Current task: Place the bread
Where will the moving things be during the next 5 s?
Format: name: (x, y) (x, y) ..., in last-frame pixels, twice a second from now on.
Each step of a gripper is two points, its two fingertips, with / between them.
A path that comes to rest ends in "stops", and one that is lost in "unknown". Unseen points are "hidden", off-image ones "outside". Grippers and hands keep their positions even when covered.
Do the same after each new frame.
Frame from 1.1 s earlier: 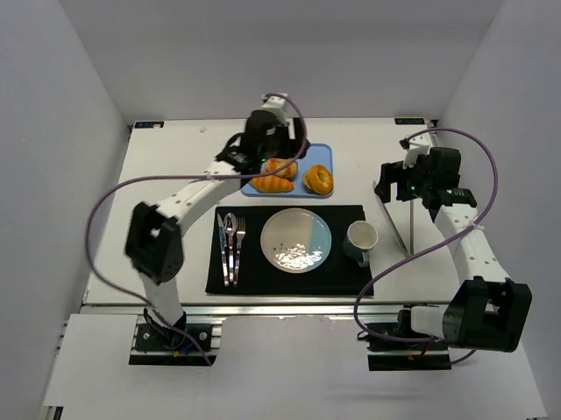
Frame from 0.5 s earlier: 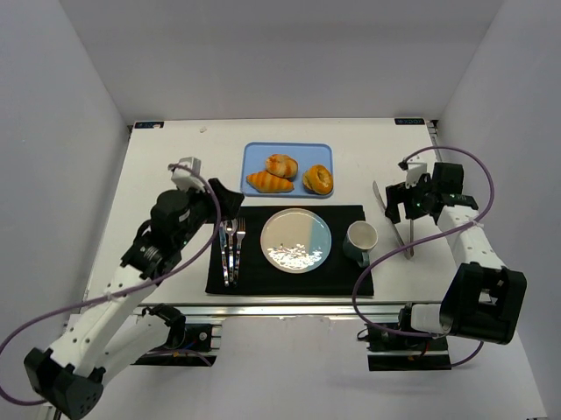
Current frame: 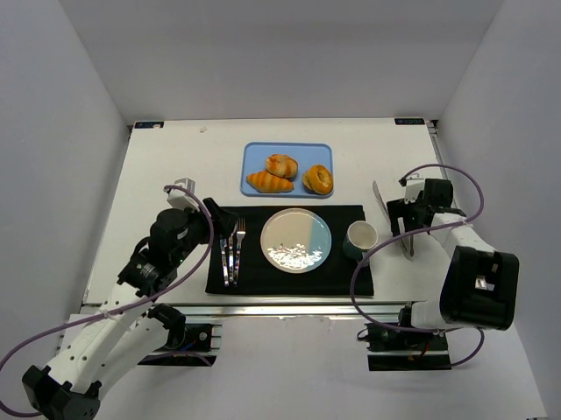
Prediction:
metal tongs: (399, 219) (395, 203) (370, 173) (319, 157) (307, 174) (310, 173) (315, 178) (327, 200) (330, 232) (317, 210) (305, 184)
round bread roll: (281, 166) (281, 166) (281, 166) (281, 166) (282, 166) (284, 164) (286, 166) (288, 187) (293, 229) (295, 235) (295, 235)
robot's left gripper: (217, 218)/(236, 215) (215, 219)/(235, 215) (214, 218)/(233, 214) (206, 221)/(225, 216) stops
robot's right gripper: (393, 229)/(419, 224) (400, 223)/(403, 223) (369, 167)/(382, 159) (316, 170)/(325, 158) (313, 181)/(320, 170) (317, 179)/(320, 173) (322, 175)/(324, 170) (341, 220)/(343, 215) (340, 248)/(343, 230) (328, 220)/(333, 205) (307, 186)/(314, 173)

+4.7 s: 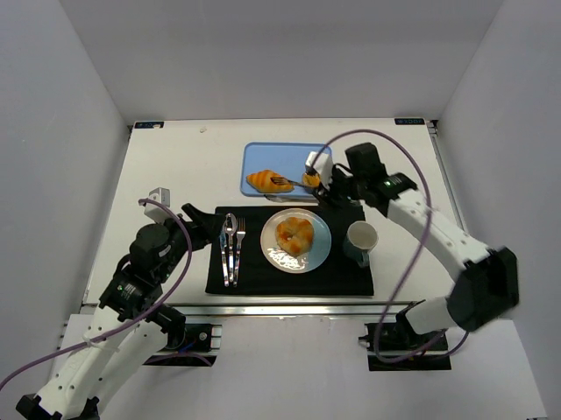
metal tongs: (312, 194) (302, 179) (300, 182) (305, 180) (318, 187) (331, 207) (335, 222) (334, 225) (341, 206) (392, 180) (394, 215)
striped croissant: (270, 182) (270, 182) (267, 182) (273, 183) (283, 190) (292, 209) (295, 224) stops
robot's right gripper: (319, 204)/(325, 191) (307, 188)/(315, 175) (308, 192)/(313, 183) (308, 190)/(312, 185) (322, 180)/(325, 175) (341, 219)/(344, 213) (343, 225)/(345, 218) (341, 233)/(344, 221) (338, 223)/(342, 212) (396, 188)/(402, 186) (392, 230)/(411, 229)

